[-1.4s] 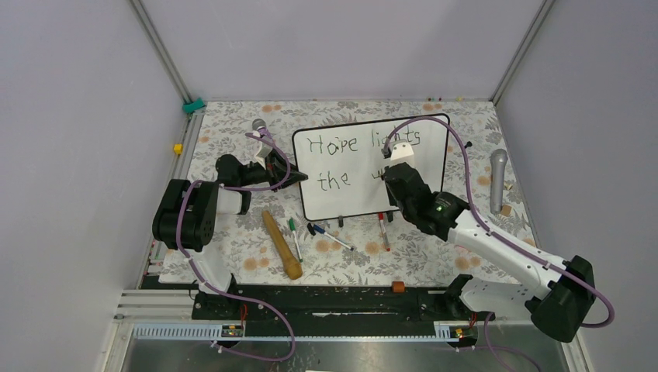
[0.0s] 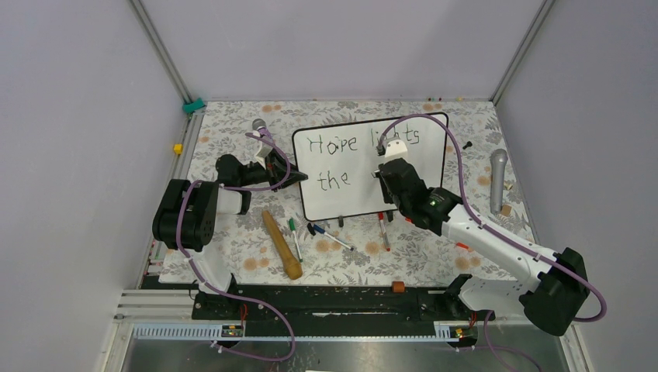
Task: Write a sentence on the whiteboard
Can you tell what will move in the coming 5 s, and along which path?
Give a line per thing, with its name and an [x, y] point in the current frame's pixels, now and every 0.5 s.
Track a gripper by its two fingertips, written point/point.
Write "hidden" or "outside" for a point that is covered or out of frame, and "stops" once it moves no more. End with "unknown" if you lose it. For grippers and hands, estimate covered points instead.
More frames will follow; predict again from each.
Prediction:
black marker: [388, 178] hidden hidden hidden [403, 174] [400, 174] hidden hidden hidden hidden hidden
robot's right gripper: [388, 182]/[390, 182] [392, 182]/[394, 182] [393, 178]/[395, 177] [394, 184]/[396, 184] [399, 181]/[401, 180] [399, 179]/[401, 179] [401, 177]/[404, 176] [402, 180]/[404, 180] [404, 178]/[406, 177] [404, 174]/[406, 174] [403, 186]/[405, 186]

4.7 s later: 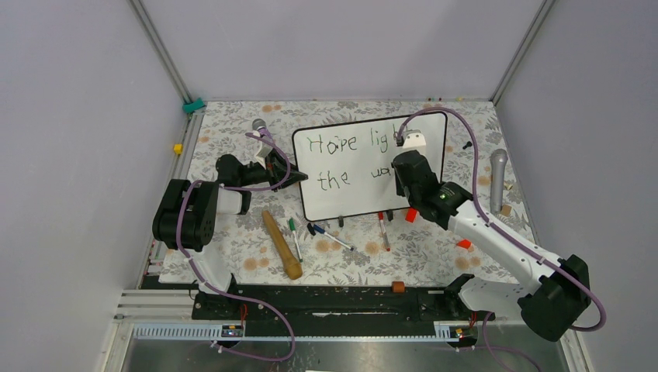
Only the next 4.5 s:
robot's left gripper: [307, 173]/[307, 175] [307, 173]/[307, 175] [307, 173]/[307, 175] [308, 170]/[308, 171] [308, 169]/[308, 170] [307, 169]/[307, 171] [308, 167]/[308, 168] [306, 163]/[307, 167] [303, 158]/[305, 164] [294, 154]/[299, 163]
robot's right gripper: [404, 177]/[406, 176] [401, 188]/[403, 188] [400, 185]/[402, 185] [410, 183]/[412, 183] [415, 181]/[417, 181] [414, 175]/[416, 175] stops

